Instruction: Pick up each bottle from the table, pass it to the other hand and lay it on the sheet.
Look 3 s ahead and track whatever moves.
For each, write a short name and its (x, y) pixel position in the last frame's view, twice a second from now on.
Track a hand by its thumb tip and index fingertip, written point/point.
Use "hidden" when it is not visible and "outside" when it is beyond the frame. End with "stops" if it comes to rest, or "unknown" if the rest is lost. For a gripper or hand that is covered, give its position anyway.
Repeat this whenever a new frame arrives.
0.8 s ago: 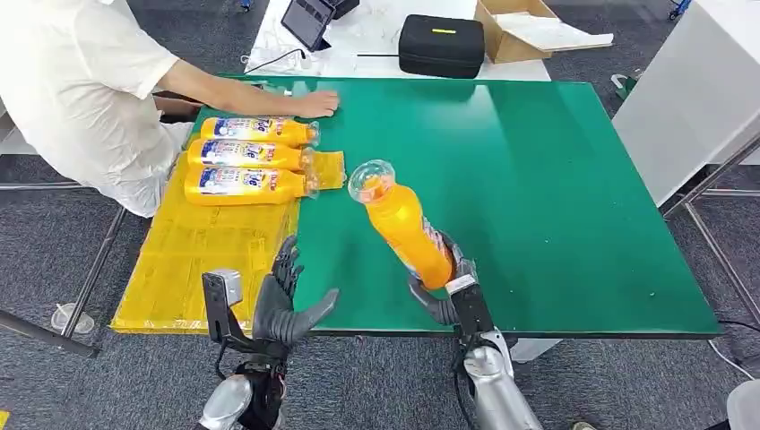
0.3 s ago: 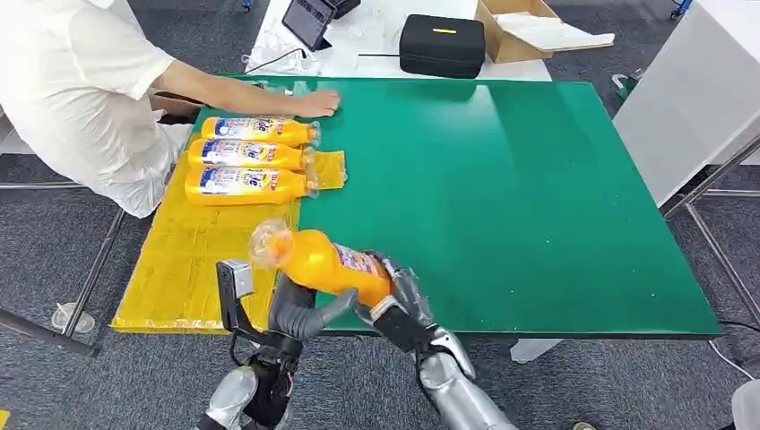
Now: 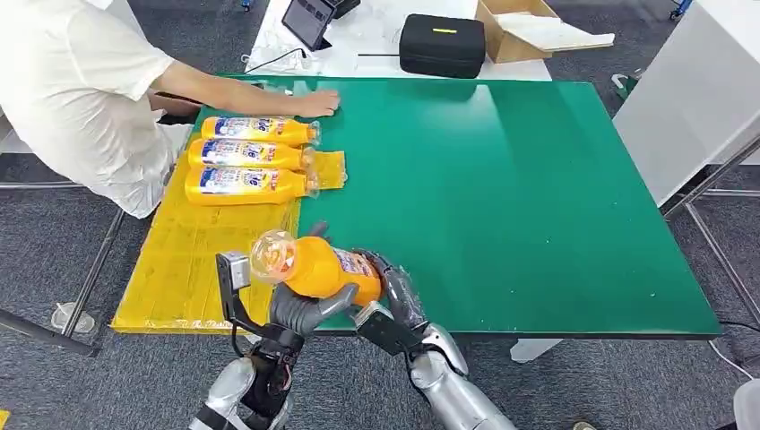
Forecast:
orange juice bottle: (318, 267) (308, 261) (266, 241) (245, 235) (205, 247) (216, 246) (216, 246)
left robot hand: (355, 285)/(323, 223) (348, 277)/(312, 225) (305, 244)/(241, 229) (285, 236)/(215, 230) (228, 258)/(223, 214) (239, 264)/(239, 213) (249, 279)/(261, 219)
right robot hand: (353, 310)/(354, 251) (335, 314)/(344, 258) (323, 354)/(337, 268) (324, 342)/(349, 266) (456, 270)/(513, 210) (471, 279)/(496, 210) (463, 280)/(484, 211)

